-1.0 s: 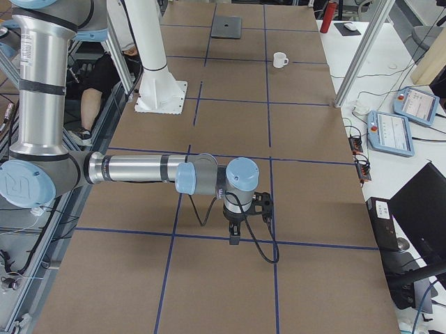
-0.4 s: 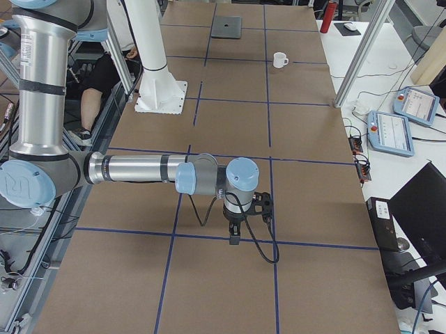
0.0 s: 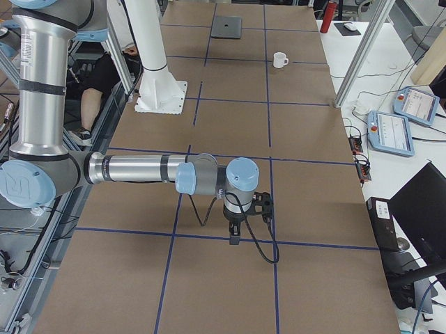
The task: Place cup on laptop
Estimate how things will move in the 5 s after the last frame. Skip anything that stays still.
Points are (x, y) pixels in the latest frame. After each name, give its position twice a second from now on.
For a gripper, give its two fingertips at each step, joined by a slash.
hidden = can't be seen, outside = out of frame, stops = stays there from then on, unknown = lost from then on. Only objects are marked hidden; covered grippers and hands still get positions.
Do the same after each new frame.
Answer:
white cup: (280, 60) (280, 60) (280, 60) (280, 60) (280, 60) (279, 60) (278, 61) (274, 47) (270, 31) (262, 19) (248, 17)
right gripper: outside outside (274, 24)/(274, 21) (283, 44)/(283, 41) (290, 62)/(290, 59) (286, 66)/(286, 64) (285, 67)/(285, 65) (281, 53)/(281, 51) (277, 37)/(277, 35) (269, 26)/(269, 24) (255, 23)/(255, 22)

